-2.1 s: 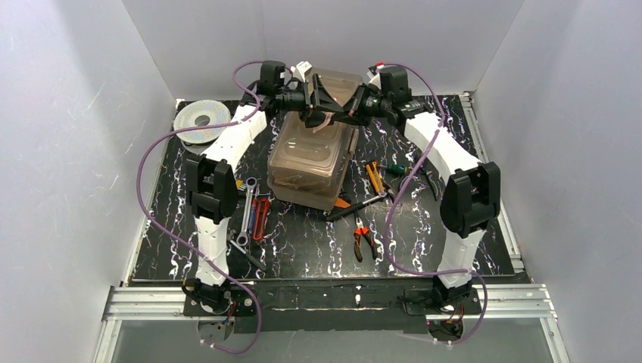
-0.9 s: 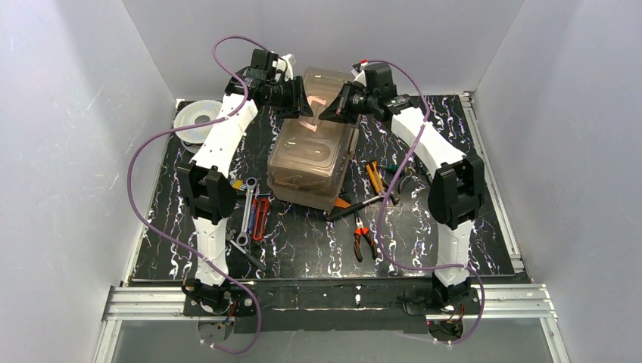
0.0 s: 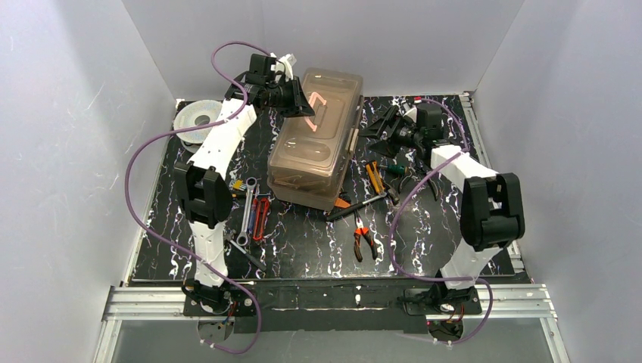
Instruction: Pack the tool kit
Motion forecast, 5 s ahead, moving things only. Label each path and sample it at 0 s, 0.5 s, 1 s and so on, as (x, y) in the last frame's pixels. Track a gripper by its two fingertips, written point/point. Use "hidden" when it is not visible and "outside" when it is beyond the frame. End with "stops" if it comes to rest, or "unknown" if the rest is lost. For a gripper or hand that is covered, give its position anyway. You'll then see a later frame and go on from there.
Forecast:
robot's left gripper: (314, 113)/(315, 113) (312, 114)/(314, 113) (312, 114)/(313, 114) (312, 114)/(313, 114) (311, 116)/(312, 116) (312, 116)/(313, 116) (311, 114)/(312, 114) (305, 108)/(307, 108) (294, 101)/(295, 100) (289, 100)/(290, 100) (276, 99)/(289, 94)
robot's right gripper: (360, 132)/(369, 146) (356, 128)/(358, 143) (354, 130)/(352, 145) (354, 134)/(352, 146) (356, 138)/(359, 150) (365, 139)/(372, 155) (369, 142)/(377, 156) (370, 130)/(377, 139) (345, 124)/(354, 135) (333, 123)/(339, 131) (330, 126)/(335, 130)

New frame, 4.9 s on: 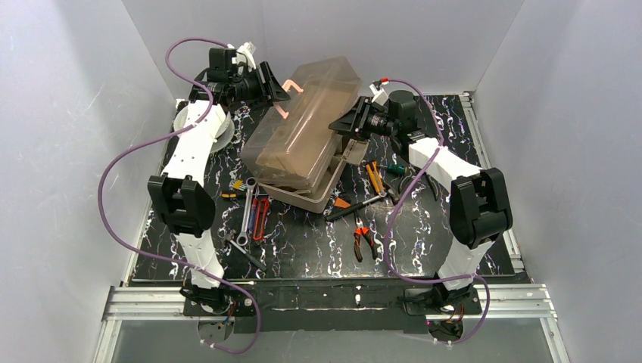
robot's left gripper: (278, 101)/(290, 97) (275, 97)/(290, 94) (288, 104)/(310, 110) (306, 101)/(328, 122) (315, 121)/(331, 146) (307, 125)/(315, 138) (306, 123)/(307, 125) (301, 121)/(302, 123) (292, 118)/(294, 119) (280, 116)/(282, 117) (238, 119)/(240, 119)
robot's right gripper: (329, 125)/(335, 130) (332, 122)/(337, 126) (331, 121)/(336, 125) (329, 117)/(333, 122) (326, 113)/(330, 118) (324, 109)/(328, 114) (340, 100)/(346, 107) (371, 109)/(384, 121) (357, 113)/(370, 122) (360, 125)/(362, 127) (370, 127)/(370, 127)

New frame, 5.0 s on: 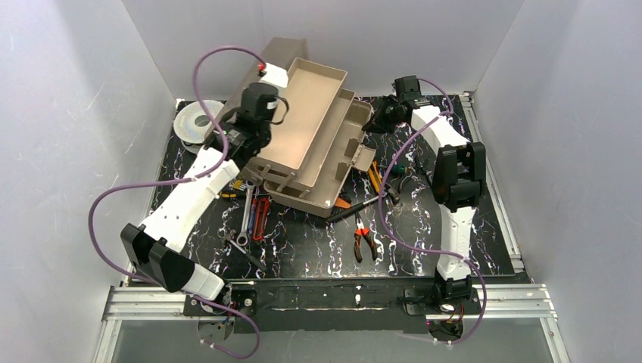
beige cantilever toolbox with translucent lid: (299, 129) (313, 138) stops
silver combination wrench: (247, 212) (247, 212) (247, 212) (247, 212) (247, 212) (247, 212) (247, 212) (246, 212) (241, 212) (235, 211) (252, 175)
black-handled hammer: (362, 206) (379, 214) stops
robot's left gripper: (251, 112)/(252, 113) (240, 136)/(241, 137) (246, 133)/(246, 133) (235, 136)/(247, 131) (207, 145)/(227, 131) (206, 185)/(230, 170) (231, 208)/(255, 197) (234, 223)/(254, 212) (250, 213)/(254, 210) (248, 212)/(248, 212) (230, 201)/(231, 201)
robot's right gripper: (366, 128)/(366, 128) (385, 124)/(385, 124) (391, 121)/(391, 122) (392, 120)/(392, 121) (391, 120)/(393, 122) (391, 99)/(404, 111) (377, 124)/(392, 135) (380, 135)/(394, 145) stops

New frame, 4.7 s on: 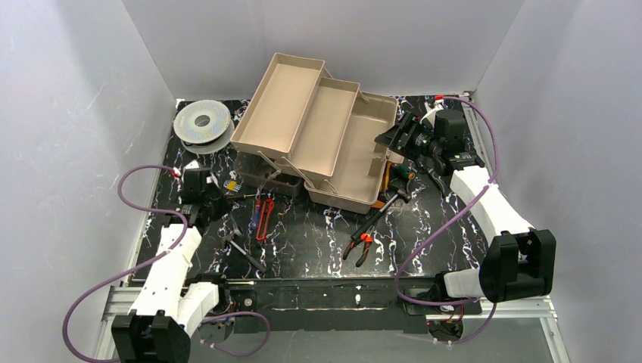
silver combination wrench: (226, 205) (274, 151) (332, 133) (349, 140) (355, 147) (354, 158) (353, 167) (353, 167) (348, 162) stops
robot's left gripper: (230, 205)/(230, 205) (252, 138)/(252, 138) (337, 137)/(337, 137) (358, 146)/(359, 146) (358, 147)/(358, 147) (355, 150)/(371, 154) (338, 136)/(365, 146) (260, 163)/(291, 167) (253, 174)/(283, 179) (261, 180)/(289, 191) (256, 179)/(284, 194)
robot's right gripper: (377, 137)/(390, 146) (377, 137)/(390, 145) (383, 133)/(398, 141) (398, 136)/(414, 145) (399, 140)/(416, 150) (396, 143)/(414, 153) (380, 166)/(396, 175) (370, 180)/(375, 182) (367, 157)/(376, 161) (380, 151)/(401, 160) (400, 194)/(417, 210)

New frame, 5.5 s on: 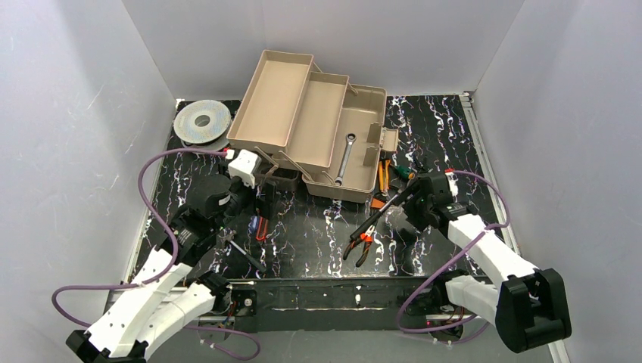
black-handled hammer: (379, 214) (379, 214) (379, 214) (381, 211) (392, 199) (366, 166) (341, 148) stops
robot's left gripper: (251, 179)/(280, 193) (236, 177)/(267, 188) (231, 177)/(263, 187) (227, 177)/(260, 186) (227, 177)/(260, 186) (229, 177)/(261, 187) (229, 177)/(261, 187) (229, 177)/(261, 187) (231, 177)/(263, 188) (243, 179)/(273, 193) (263, 186)/(289, 204)
robot's right gripper: (392, 201)/(407, 217) (379, 199)/(393, 215) (382, 200)/(391, 211) (389, 205)/(391, 207) (400, 178)/(403, 180) (379, 130)/(381, 131) (352, 113)/(354, 114) (342, 112)/(359, 120) (367, 135)/(390, 143) (382, 206)/(405, 215) (364, 238)/(386, 243)

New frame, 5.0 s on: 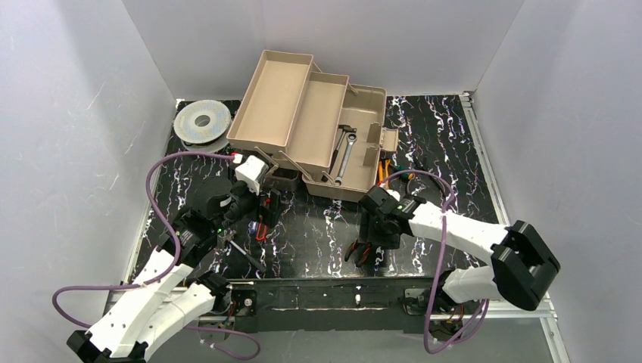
orange and black pliers: (360, 246) (362, 246) (371, 233) (367, 179) (335, 124) (312, 124) (307, 136) stops
robot's left gripper: (262, 186)/(288, 203) (262, 186)/(287, 203) (262, 185)/(287, 203) (261, 185)/(287, 203) (259, 184)/(285, 201) (258, 184)/(284, 201) (251, 188)/(280, 198) (252, 210)/(279, 209) (255, 230)/(277, 226) (257, 231)/(271, 228) (253, 229)/(267, 226)
robot's right gripper: (361, 244)/(381, 248) (369, 246)/(373, 247) (380, 237)/(381, 238) (375, 169)/(375, 170) (328, 110)/(329, 110) (310, 116)/(331, 117) (324, 117)/(347, 117) (360, 172)/(382, 171) (363, 179)/(384, 179) (366, 183)/(388, 183) (366, 183)/(387, 184)

